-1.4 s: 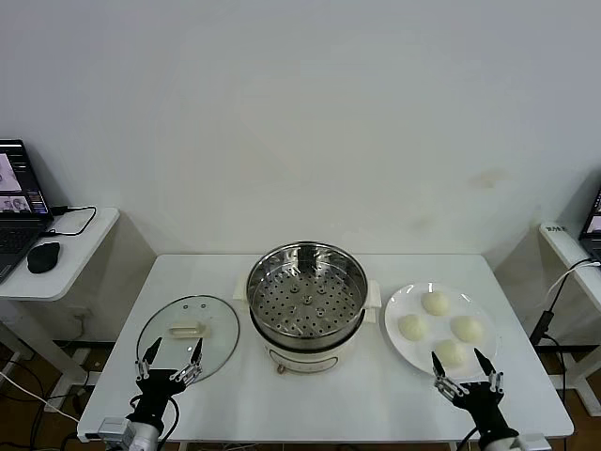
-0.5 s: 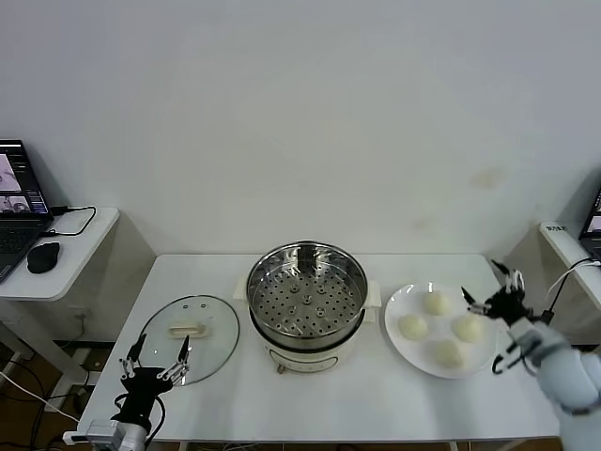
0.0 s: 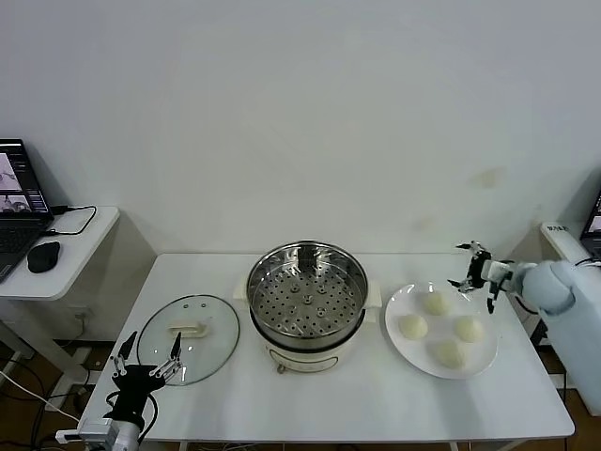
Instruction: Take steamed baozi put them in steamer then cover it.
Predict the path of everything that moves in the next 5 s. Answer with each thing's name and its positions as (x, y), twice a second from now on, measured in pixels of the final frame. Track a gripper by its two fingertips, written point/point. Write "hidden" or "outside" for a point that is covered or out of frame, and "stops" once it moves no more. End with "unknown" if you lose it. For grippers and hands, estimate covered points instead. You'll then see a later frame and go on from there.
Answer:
white baozi: (435, 303) (435, 303) (435, 303) (435, 303) (435, 303) (436, 302) (437, 285) (402, 247) (361, 231) (326, 256) (305, 264)
robot's left gripper: (137, 330)/(180, 331) (128, 327)/(173, 329) (125, 327)/(170, 328) (124, 326)/(169, 327) (125, 326)/(169, 327) (126, 326)/(170, 327) (130, 326)/(174, 327) (130, 323)/(174, 324) (118, 318)/(164, 318) stops
robot's right gripper: (455, 252)/(449, 283) (455, 277)/(458, 308) (449, 286)/(453, 316) (446, 287)/(449, 316) (445, 290)/(447, 315) (443, 292)/(444, 312) (443, 266)/(445, 288) (402, 209)/(408, 234) (334, 225)/(349, 247) (310, 253)/(330, 268) (296, 253)/(317, 263)

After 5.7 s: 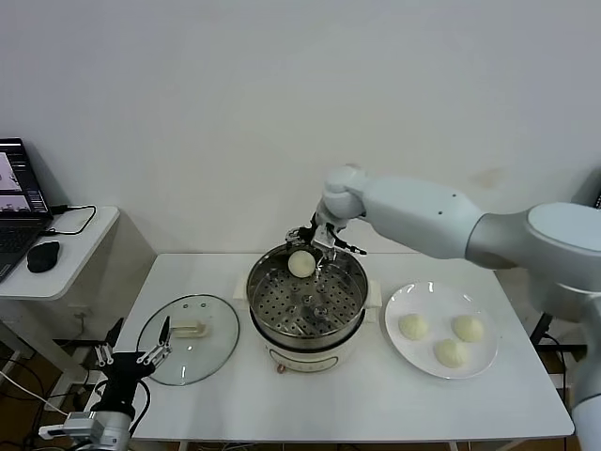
white baozi: (413, 327) (413, 327) (413, 327) (413, 327) (413, 327) (413, 327) (414, 325) (417, 312) (410, 298) (364, 276) (321, 261)
robot's left gripper: (123, 315)/(169, 314) (123, 310)/(169, 310) (118, 306)/(164, 307) (112, 309)/(159, 310) (114, 313)/(160, 313) (114, 316)/(160, 316) (115, 317)/(161, 317) (115, 317)/(160, 317) (115, 310)/(161, 311) (114, 304)/(160, 304) (107, 303)/(155, 303)
robot's right gripper: (294, 244)/(324, 262) (346, 235)/(370, 264) (407, 264)/(421, 299) (431, 291)/(440, 324) (433, 309)/(441, 341) (421, 311)/(428, 342) (413, 311)/(419, 338) (414, 310)/(418, 332) (417, 269)/(421, 293) (365, 235)/(368, 262) (310, 253)/(312, 279)

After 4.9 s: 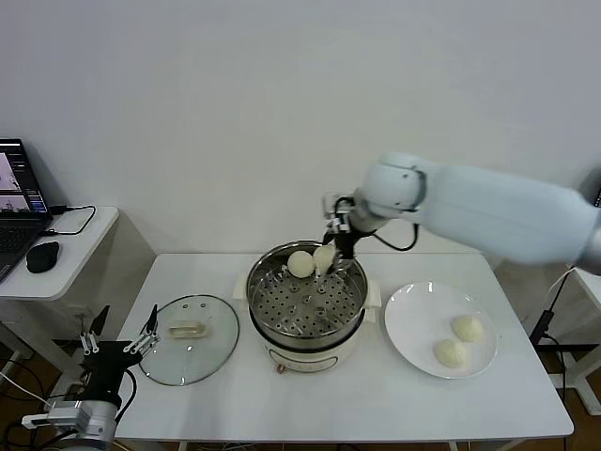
white baozi: (327, 258) (299, 273) (270, 288) stops
white baozi: (451, 353) (451, 353) (451, 353) (451, 353) (451, 353) (451, 353) (451, 353) (451, 353) (451, 352) (451, 341) (438, 310)
robot's left gripper: (108, 303)/(156, 303) (106, 302)/(154, 302) (106, 303)/(154, 302) (111, 298)/(159, 298) (115, 300)/(162, 302) (117, 307)/(164, 309) stops
robot's right gripper: (320, 249)/(322, 275) (283, 269)/(283, 294) (277, 272)/(276, 303) (312, 247)/(318, 282) (406, 260)/(418, 296) (454, 309)/(467, 346) (464, 329)/(477, 364) (451, 330)/(461, 364) (448, 336)/(456, 366) (451, 333)/(457, 356) (440, 275)/(445, 298)

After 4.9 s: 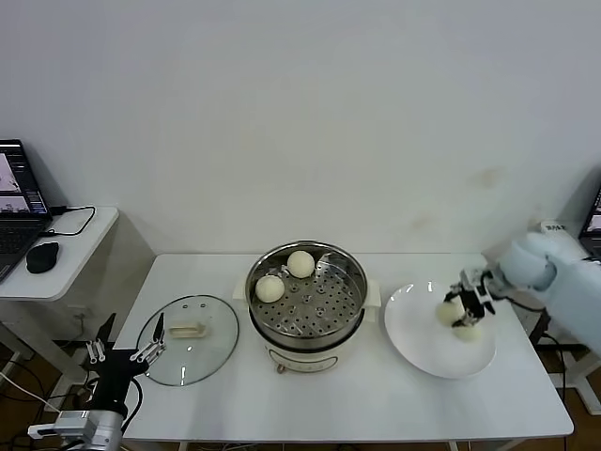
white baozi: (451, 313) (388, 297) (325, 280) (308, 291) (302, 308) (300, 315) stops
robot's left gripper: (115, 311)/(163, 311) (111, 309)/(160, 309) (100, 306)/(150, 305) (94, 307)/(145, 304) (93, 308)/(144, 304) (93, 304)/(145, 301) (97, 299)/(148, 298) (99, 298)/(149, 299) (96, 303)/(147, 303) (98, 305)/(148, 305) (98, 307)/(149, 306)
robot's right gripper: (447, 292)/(452, 315) (376, 232)/(383, 257) (309, 265)/(326, 286) (288, 293)/(311, 307) (288, 309)/(314, 318) (293, 290)/(329, 305) (358, 251)/(380, 284) (435, 272)/(446, 307) (471, 298)/(479, 331) (473, 309)/(480, 341) (471, 311)/(476, 340)

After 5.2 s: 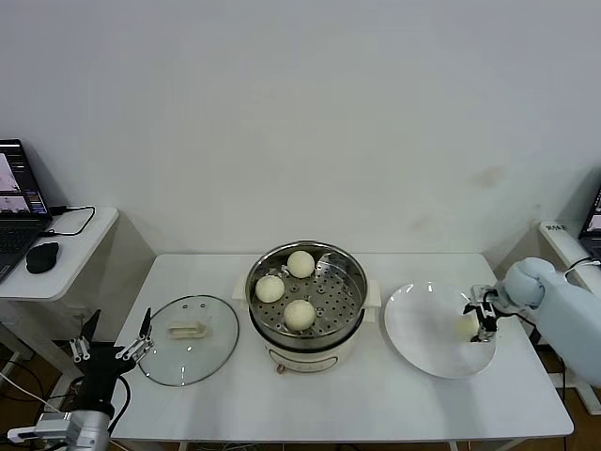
white baozi: (468, 328) (468, 324) (464, 288) (413, 285) (362, 282) (331, 282) stops
robot's left gripper: (99, 307)/(149, 307) (100, 306)/(150, 306) (104, 303)/(154, 303) (108, 299)/(158, 299) (102, 298)/(153, 298) (102, 298)/(153, 298) (102, 298)/(152, 297) (101, 296)/(152, 295) (102, 300)/(152, 298) (105, 304)/(155, 307) (97, 309)/(134, 327)
robot's right gripper: (469, 313)/(474, 340) (470, 312)/(474, 334) (464, 273)/(467, 296) (387, 231)/(389, 258) (340, 256)/(341, 282) (339, 274)/(340, 298) (337, 269)/(337, 298) (337, 248)/(334, 282) (356, 224)/(337, 256) (427, 233)/(392, 250) (494, 305)/(454, 307)

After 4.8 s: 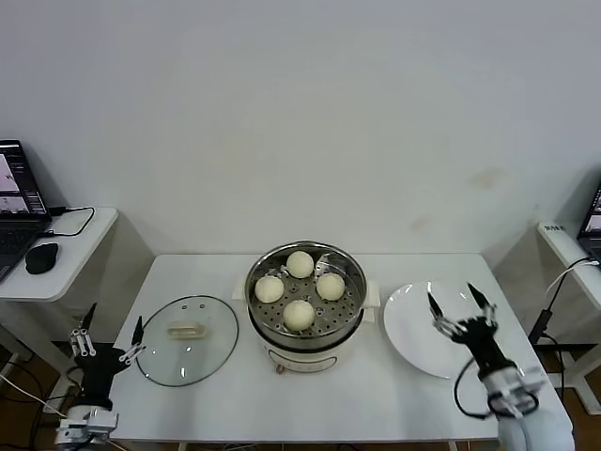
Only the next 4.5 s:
glass lid with cream handle: (189, 340) (189, 340) (189, 340) (189, 340) (189, 340) (188, 339) (183, 337) (162, 326) (144, 296) (181, 275)
robot's left gripper: (97, 301)/(144, 313) (112, 324)/(134, 345) (154, 322)/(163, 345) (175, 307)/(181, 330) (180, 302)/(186, 325) (180, 294)/(186, 315) (180, 301)/(183, 309) (164, 296)/(165, 298) (122, 260)/(124, 262) (169, 235)/(171, 238)
robot's right gripper: (473, 285)/(436, 291) (514, 318)/(472, 315) (542, 337)/(499, 327) (547, 344)/(504, 333) (548, 349)/(504, 337) (549, 349)/(504, 337) (540, 348)/(497, 337) (529, 345)/(486, 337) (519, 342)/(475, 336) (502, 342)/(460, 337)

